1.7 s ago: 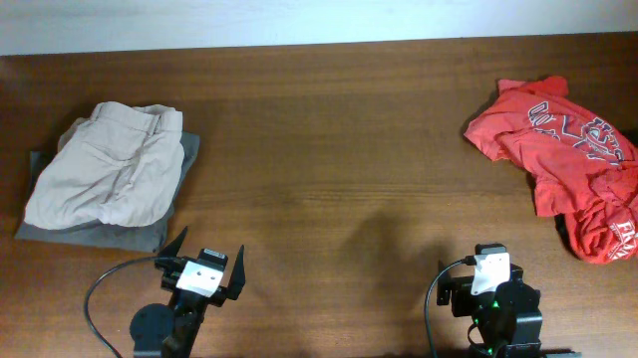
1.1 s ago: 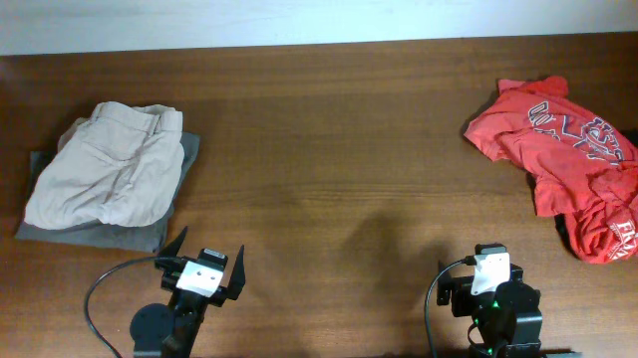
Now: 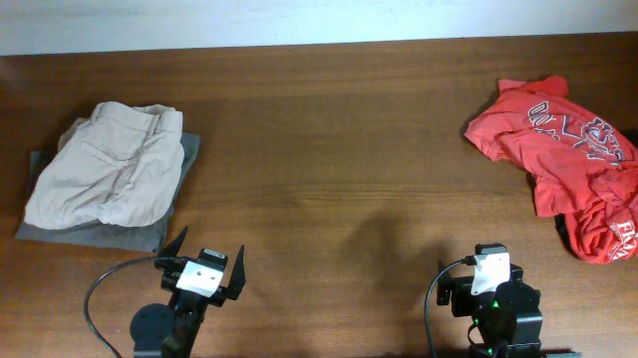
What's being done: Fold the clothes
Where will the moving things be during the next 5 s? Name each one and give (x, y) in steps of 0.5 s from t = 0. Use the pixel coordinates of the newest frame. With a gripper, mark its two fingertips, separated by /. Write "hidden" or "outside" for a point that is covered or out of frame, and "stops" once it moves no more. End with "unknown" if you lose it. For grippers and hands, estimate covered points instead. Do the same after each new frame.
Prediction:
red soccer T-shirt: (554, 142) (554, 142) (554, 142) (554, 142) (554, 142) (554, 142) (545, 140) (521, 136) (498, 131) (461, 134) (415, 141)
robot's left gripper: (189, 231)/(240, 250) (189, 229)/(241, 248) (199, 228)/(250, 250) (199, 158)/(251, 177) (222, 128)/(267, 143) (206, 148)/(255, 157) (210, 147)/(259, 159) (212, 147)/(261, 160) (212, 147)/(261, 159) (212, 147)/(261, 159) (231, 144)/(275, 160)
robot's right gripper: (441, 263)/(490, 258) (439, 253)/(488, 246) (407, 247)/(449, 216) (431, 201)/(478, 196) (482, 149)/(531, 174) (561, 182)/(592, 220) (575, 180)/(586, 196) (581, 132)/(582, 132) (521, 67)/(522, 67) (391, 85)/(391, 85) (381, 73)/(383, 74)

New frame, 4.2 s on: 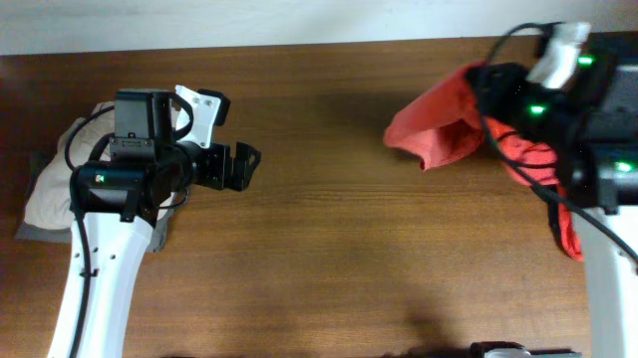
red soccer T-shirt: (488, 129) (442, 137) (402, 149) (379, 174) (379, 174) (379, 174) (377, 171) (374, 168) (375, 163) (388, 165) (401, 167)
robot's left gripper: (212, 147)/(261, 159) (215, 147)/(263, 160) (231, 140)/(276, 157) (219, 138)/(267, 154) (218, 135)/(266, 151) (218, 134)/(266, 151) (218, 134)/(266, 151) (218, 134)/(266, 151) (218, 134)/(268, 151) (272, 152)/(314, 176) (317, 180)/(348, 208)
robot's right gripper: (460, 76)/(460, 77) (384, 71)/(384, 71) (351, 97)/(352, 97) (354, 125)/(384, 129) (452, 180)/(480, 196) (438, 216)/(462, 232) (440, 223)/(441, 223) (496, 123)/(496, 123) (532, 115)/(532, 116) (545, 67)/(546, 67) (553, 74)/(554, 74)

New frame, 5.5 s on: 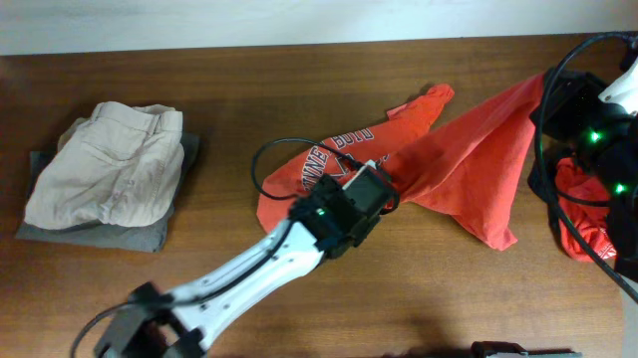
red soccer T-shirt: (414, 169) (412, 170) (411, 170) (416, 176) (414, 163) (405, 137) (408, 155) (387, 115) (359, 69) (350, 117) (365, 147)
robot's left gripper: (328, 189)/(358, 215) (333, 204)/(359, 225) (330, 197)/(346, 209) (321, 187)/(321, 187) (274, 126)/(274, 126) (228, 68)/(228, 68) (208, 65)/(208, 65) outside outside (226, 72)/(242, 87) (230, 77)/(257, 101)
robot's right gripper: (547, 75)/(548, 75) (546, 75)/(546, 75) (541, 76)/(541, 76) (539, 92)/(539, 93) (563, 127)/(563, 127) (629, 97)/(629, 97) outside outside outside (524, 113)/(525, 113) (504, 138)/(540, 145)

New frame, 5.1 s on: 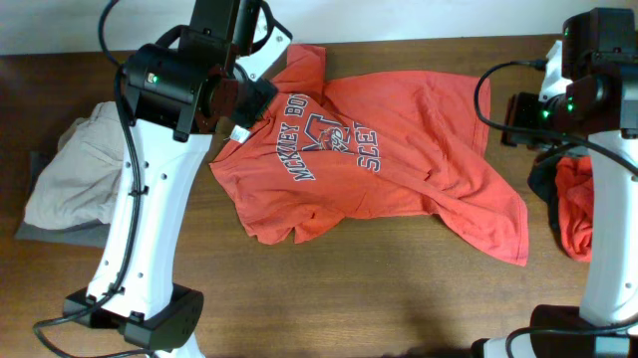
red soccer T-shirt: (369, 155) (369, 155) (369, 155) (369, 155) (369, 156) (368, 158) (366, 164) (365, 175) (364, 176) (363, 177) (359, 177)
robot's left gripper: (225, 74)/(264, 103) (161, 85)/(224, 105) (167, 139)/(227, 147) (265, 207)/(291, 219) (299, 227)/(317, 250) (300, 232)/(309, 246) (291, 242)/(291, 242) (307, 277)/(308, 279) (293, 199)/(301, 204) (282, 189)/(282, 189) (274, 189)/(274, 189)
robot's right gripper: (503, 131)/(539, 138) (490, 140)/(523, 145) (500, 181)/(548, 194) (459, 192)/(497, 206) (459, 191)/(497, 205) (470, 188)/(507, 204) (478, 181)/(515, 198) (479, 181)/(517, 198) (481, 191)/(507, 203) (479, 227)/(479, 227) (471, 236)/(471, 236)

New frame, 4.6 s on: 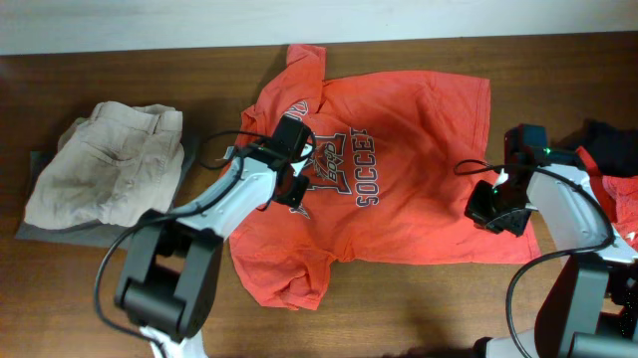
red soccer T-shirt: (363, 177) (358, 177) (353, 176) (352, 176) (353, 176) (350, 174) (345, 171) (336, 167) (330, 165) stops
robot's left gripper: (283, 189)/(283, 189) (270, 187)/(270, 187) (233, 179)/(233, 179) (251, 90)/(255, 91) (268, 65)/(289, 75) (287, 79)/(287, 79) (243, 51)/(243, 51) (217, 80)/(249, 91) (225, 81)/(259, 95) (199, 49)/(245, 66) (231, 119)/(251, 126)
robot's right gripper: (477, 226)/(477, 226) (472, 240)/(473, 240) (489, 267)/(489, 267) (489, 180)/(490, 181) (456, 188)/(469, 194) (455, 192)/(469, 197) (458, 191)/(473, 197) (454, 192)/(466, 197) (464, 225)/(469, 228) (468, 271)/(469, 272) (493, 235)/(499, 239)

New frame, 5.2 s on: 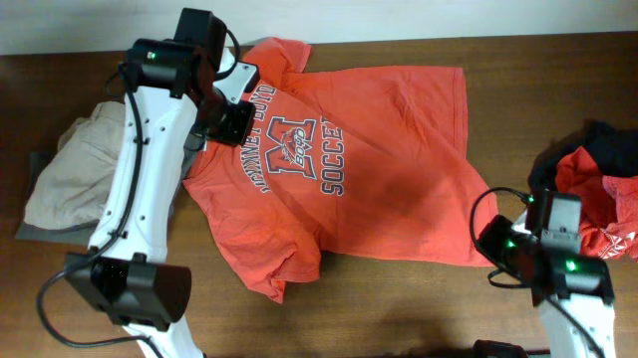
red soccer T-shirt: (330, 170) (330, 170) (330, 170) (330, 172) (330, 174) (330, 174) (338, 176) (343, 178) stops
robot's left gripper: (241, 139)/(248, 140) (210, 183)/(239, 185) (257, 243)/(272, 244) (261, 279)/(261, 279) (238, 291)/(238, 291) (250, 267)/(250, 267) (231, 295)/(231, 295) (219, 274)/(219, 274) (224, 174)/(224, 174) (251, 192)/(251, 192) (259, 195)/(259, 195)
robot's right gripper: (484, 236)/(491, 240) (477, 236)/(486, 242) (477, 235)/(486, 241) (476, 236)/(485, 242) (470, 222)/(481, 228) (452, 235)/(459, 240) (469, 240)/(476, 245) (475, 226)/(487, 234) (472, 183)/(484, 191) (460, 144)/(469, 149) (464, 113)/(467, 115)

